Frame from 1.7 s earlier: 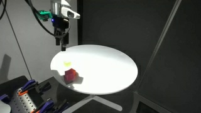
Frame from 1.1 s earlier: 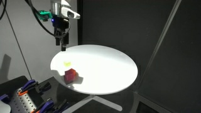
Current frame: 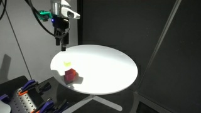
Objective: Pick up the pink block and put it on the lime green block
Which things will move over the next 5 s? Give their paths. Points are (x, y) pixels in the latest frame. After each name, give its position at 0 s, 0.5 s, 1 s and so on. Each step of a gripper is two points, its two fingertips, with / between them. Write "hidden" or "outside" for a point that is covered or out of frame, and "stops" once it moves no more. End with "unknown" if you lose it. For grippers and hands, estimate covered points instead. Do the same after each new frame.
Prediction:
gripper: (63, 51)/(58, 46) (65, 50)/(59, 45) (69, 49)/(63, 45) (71, 56)/(65, 52) (72, 61)/(67, 56) (72, 63)/(67, 58) (72, 63)/(66, 58) (72, 67)/(67, 62) (73, 71)/(68, 66) (72, 75)/(67, 69) (72, 76)/(68, 70)

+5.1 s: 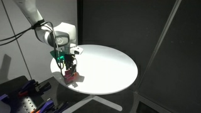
pink block: (69, 75) (69, 75) (69, 76) (67, 76) (67, 70) (67, 65) (67, 60) stops
gripper: (72, 76)/(68, 70) (72, 77)/(67, 72) (71, 78)/(68, 75) (69, 78)/(66, 75) (68, 73)/(65, 70) (70, 65)/(66, 63) (70, 59)/(66, 57) (67, 59)/(63, 58) (67, 60)/(63, 59) (68, 59)/(64, 58) (69, 59)/(65, 58)

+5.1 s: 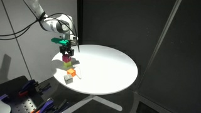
gripper: (69, 59)/(65, 58) (69, 60)/(65, 58) (68, 59)/(64, 57) (68, 58)/(64, 56) (69, 58)/(65, 57) (69, 59)/(65, 58) (70, 59)/(65, 58) (71, 58)/(63, 57) (70, 55)/(62, 53) (69, 52)/(61, 50) (69, 51)/(63, 48)

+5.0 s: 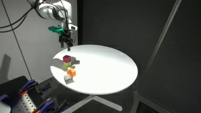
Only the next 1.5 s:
gripper: (69, 51)/(63, 48) (69, 47)/(63, 44) (69, 45)/(63, 42) (67, 45)/(61, 42)

